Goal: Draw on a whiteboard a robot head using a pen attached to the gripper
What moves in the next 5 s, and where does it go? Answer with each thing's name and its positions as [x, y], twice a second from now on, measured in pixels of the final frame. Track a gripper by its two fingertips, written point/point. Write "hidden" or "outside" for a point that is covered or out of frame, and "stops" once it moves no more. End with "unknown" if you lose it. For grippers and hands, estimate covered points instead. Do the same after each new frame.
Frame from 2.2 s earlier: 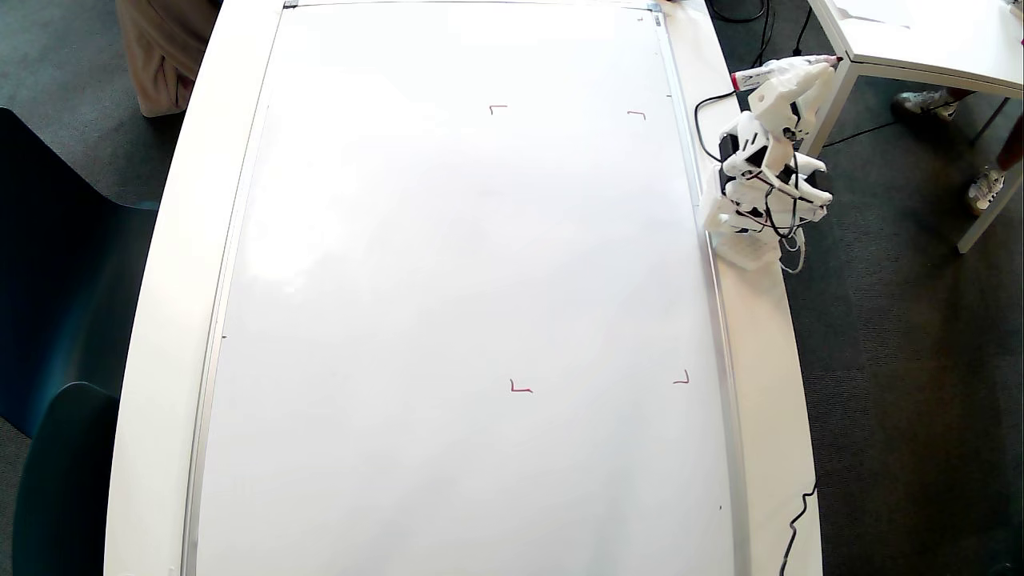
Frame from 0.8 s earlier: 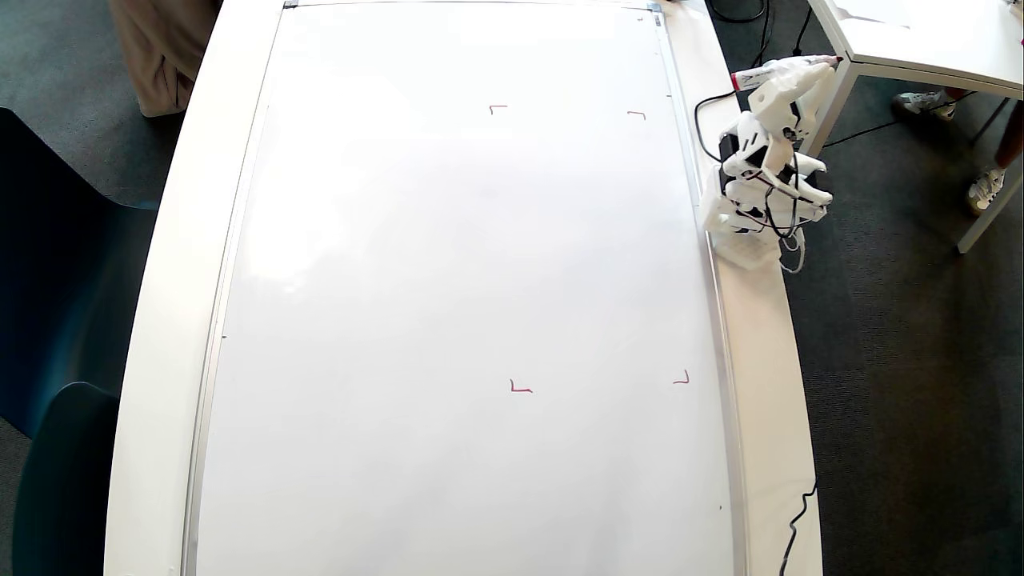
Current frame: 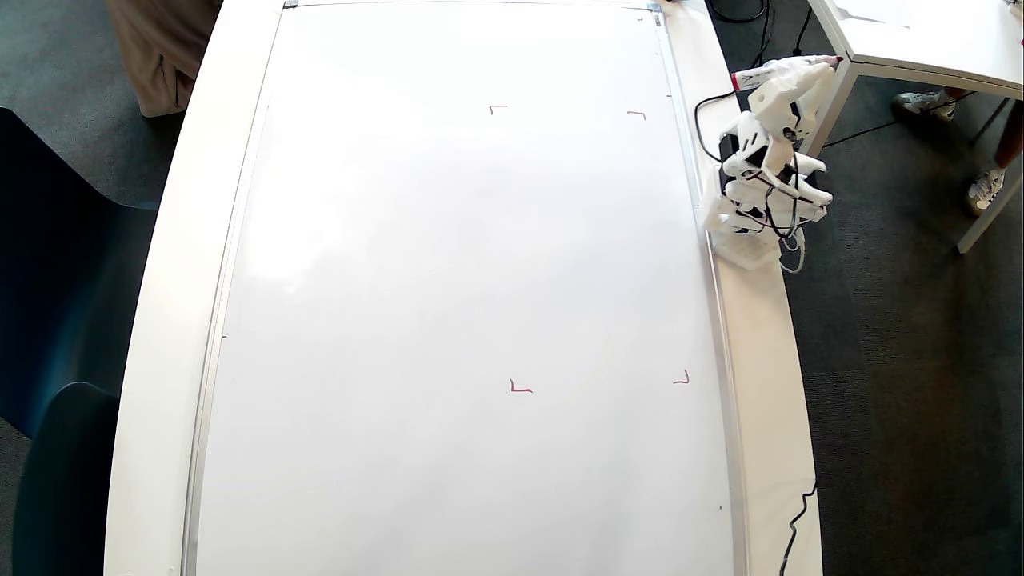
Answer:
red marker pen: [784, 69] [703, 56] [621, 43] [580, 91] [565, 179] [550, 267] [560, 285] [576, 286] [591, 281] [599, 257] [608, 232]
gripper: [833, 74]/[833, 74] [816, 22]/[816, 22] outside [553, 187]/[553, 186] [570, 267]/[570, 267] [551, 314]/[551, 313] [542, 326]/[542, 326] [556, 327]/[556, 326] [605, 318]/[605, 318] [630, 306]/[630, 305] [630, 277]/[630, 276]

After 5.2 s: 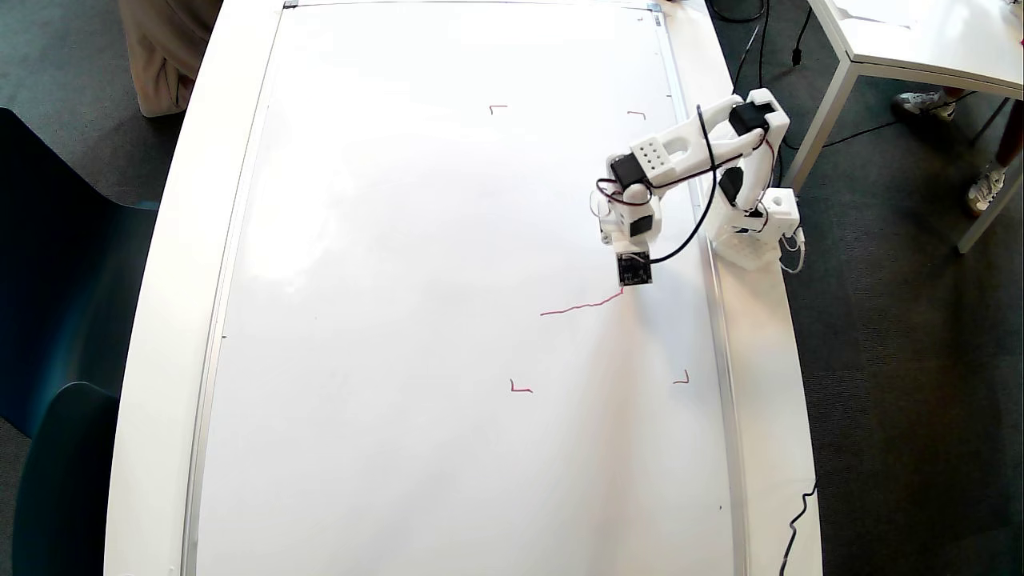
red marker pen: [611, 222] [600, 174] [602, 136] [586, 120] [543, 130] [508, 147] [506, 193] [511, 247] [518, 289] [534, 287] [545, 267]
gripper: [625, 260]/[625, 259] [616, 222]/[616, 222] [618, 187]/[618, 187] [601, 168]/[601, 167] [550, 170]/[550, 170] [509, 186]/[509, 186] [511, 233]/[511, 232] [520, 302]/[520, 302] [528, 341]/[528, 341] [556, 329]/[556, 329] [547, 310]/[547, 310]

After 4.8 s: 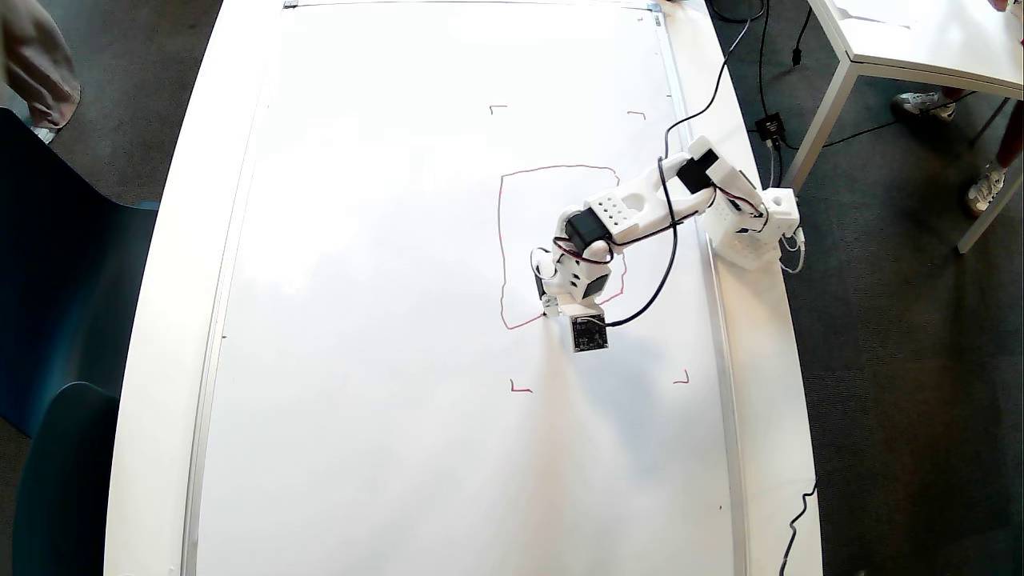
red marker pen: [544, 286] [547, 238] [534, 254] [535, 265] [524, 269] [518, 246] [528, 237] [542, 233] [553, 249] [547, 266] [543, 248]
gripper: [558, 324]/[558, 324] [561, 278]/[561, 277] [549, 290]/[548, 290] [550, 299]/[550, 298] [532, 309]/[532, 309] [532, 285]/[532, 285] [536, 268]/[536, 267] [568, 259]/[568, 258] [571, 286]/[570, 285] [568, 297]/[568, 297] [548, 304]/[548, 303]

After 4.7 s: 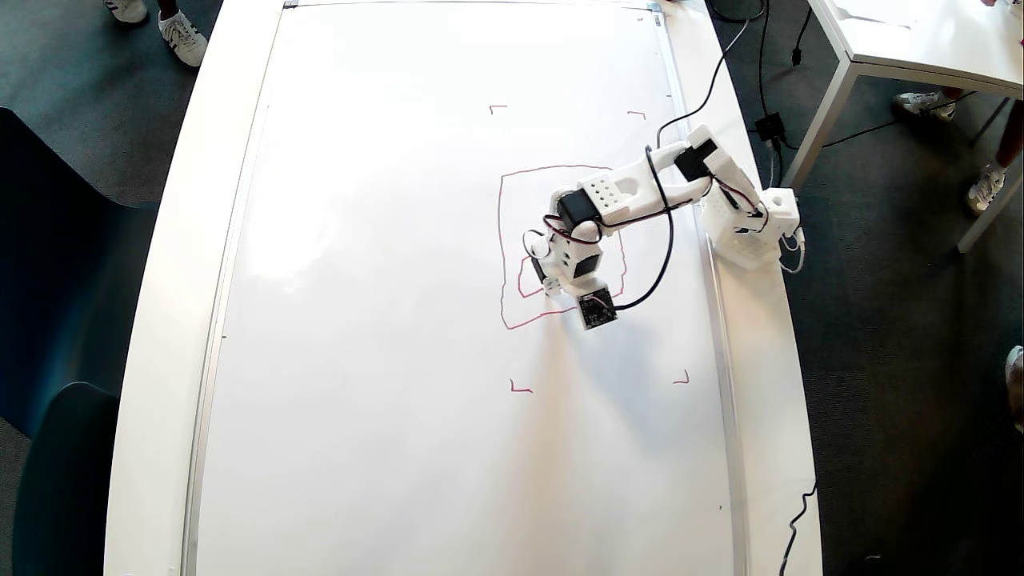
red marker pen: [541, 269] [544, 234] [548, 200] [547, 182] [538, 190] [530, 184] [522, 174] [526, 167] [543, 165] [549, 166] [554, 168]
gripper: [554, 305]/[554, 305] [547, 295]/[547, 294] [567, 229]/[567, 229] [566, 220]/[566, 220] [558, 229]/[558, 229] [532, 232]/[532, 232] [526, 220]/[526, 220] [536, 204]/[536, 204] [568, 205]/[568, 205] [568, 225]/[568, 225] [562, 223]/[562, 223]

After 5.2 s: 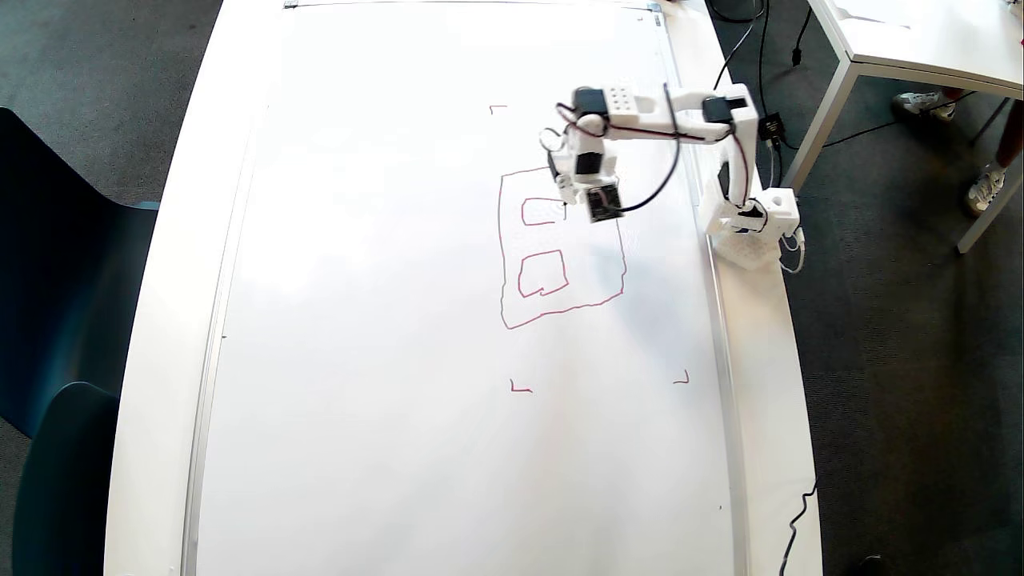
red marker pen: [557, 168] [573, 192] [584, 212] [578, 216] [571, 221] [574, 214] [578, 208] [581, 202] [586, 214] [569, 200] [515, 207]
gripper: [569, 211]/[569, 211] [608, 237]/[608, 237] [605, 243]/[604, 243] [605, 249]/[605, 249] [586, 254]/[586, 253] [582, 243]/[581, 243] [587, 233]/[587, 233] [605, 235]/[604, 235] [610, 250]/[610, 250] [592, 234]/[591, 234] [526, 243]/[526, 242]

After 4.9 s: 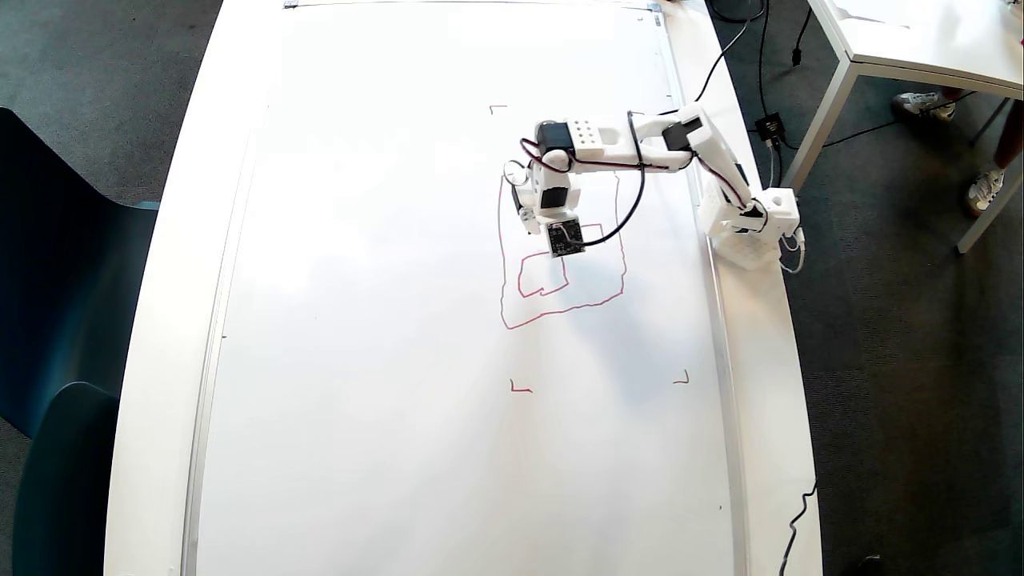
red marker pen: [520, 205] [501, 214] [493, 217] [485, 221] [481, 229] [477, 237] [479, 223] [481, 210] [484, 190] [489, 154] [535, 95]
gripper: [535, 240]/[535, 240] [512, 250]/[512, 250] [510, 254]/[510, 254] [485, 258]/[485, 258] [485, 271]/[485, 270] [474, 277]/[474, 277] [460, 263]/[460, 263] [476, 244]/[476, 244] [486, 256]/[486, 255] [472, 229]/[472, 228] [509, 123]/[509, 123]

